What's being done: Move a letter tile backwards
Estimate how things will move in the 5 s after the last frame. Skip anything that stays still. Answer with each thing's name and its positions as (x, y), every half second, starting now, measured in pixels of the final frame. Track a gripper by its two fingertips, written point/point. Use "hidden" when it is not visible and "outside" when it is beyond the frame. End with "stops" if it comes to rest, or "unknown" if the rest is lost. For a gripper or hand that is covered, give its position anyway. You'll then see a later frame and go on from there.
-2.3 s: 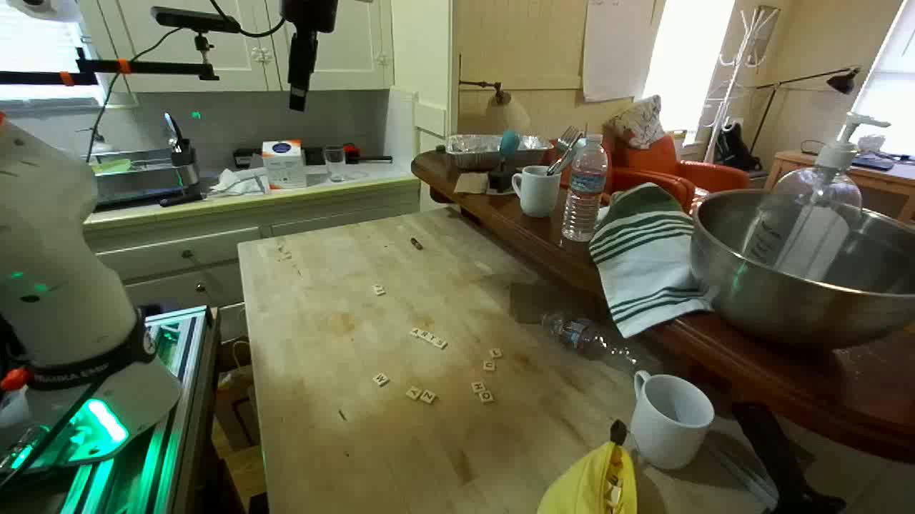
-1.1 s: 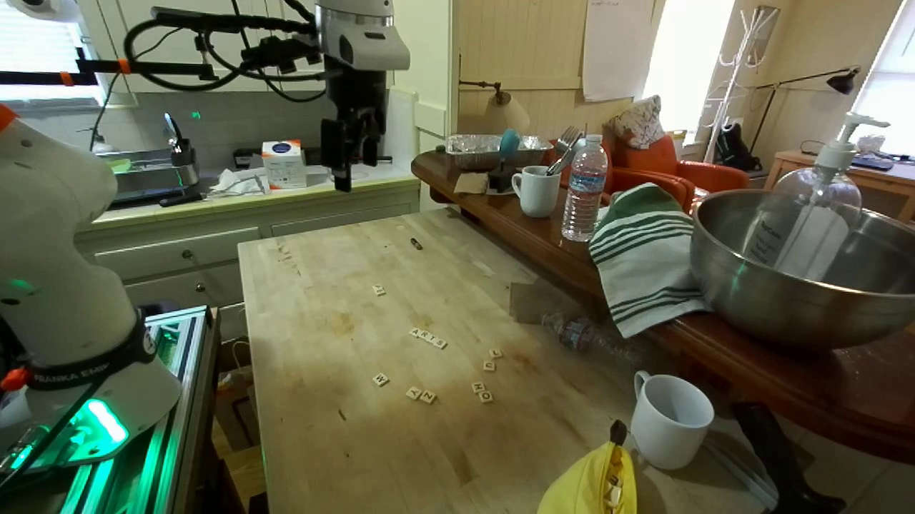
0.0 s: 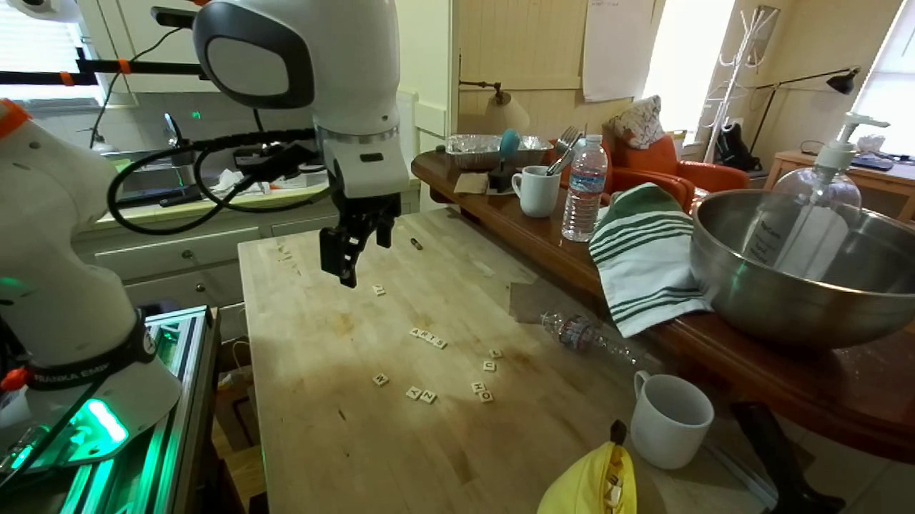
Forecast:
gripper: (349, 286)/(382, 249) (344, 317)/(376, 280) (368, 368)/(391, 322) (379, 379)/(398, 332) (387, 382)/(402, 337) (401, 385)/(406, 366) (406, 387)/(407, 386) (412, 391)/(412, 391) (418, 393)/(418, 393) (422, 382)/(422, 381) (431, 374)/(430, 374)

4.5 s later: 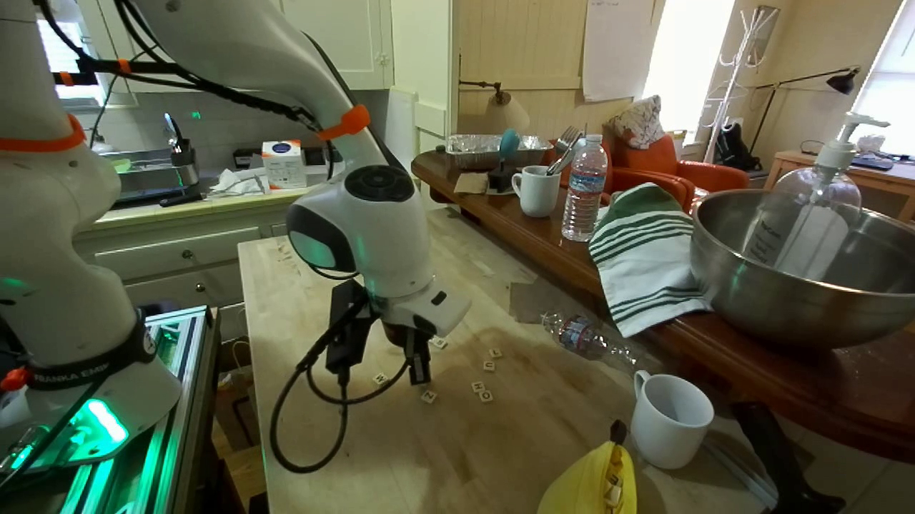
cream letter tile: hidden hidden hidden (433, 373) (434, 373) (434, 374) (439, 368) (444, 361) (448, 357) stops
gripper: (423, 381)/(423, 381) (431, 374)/(431, 374) (433, 373)/(433, 373) (436, 372)/(435, 371) (436, 373)/(435, 372) (438, 376)/(438, 375) (439, 375)/(439, 375) (445, 364)/(445, 363) (453, 354)/(453, 353) stops

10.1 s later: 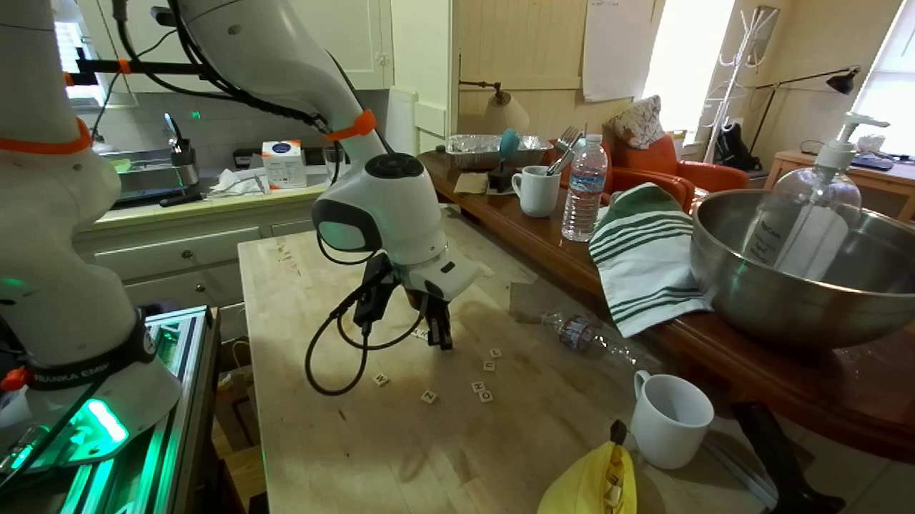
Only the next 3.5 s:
gripper: (447, 347)/(447, 347) (449, 342)/(449, 342) (448, 337)/(447, 326) (441, 340)/(430, 312) (438, 331)/(415, 303) (439, 322)/(408, 300) (438, 315)/(405, 295) (442, 308)/(408, 290)

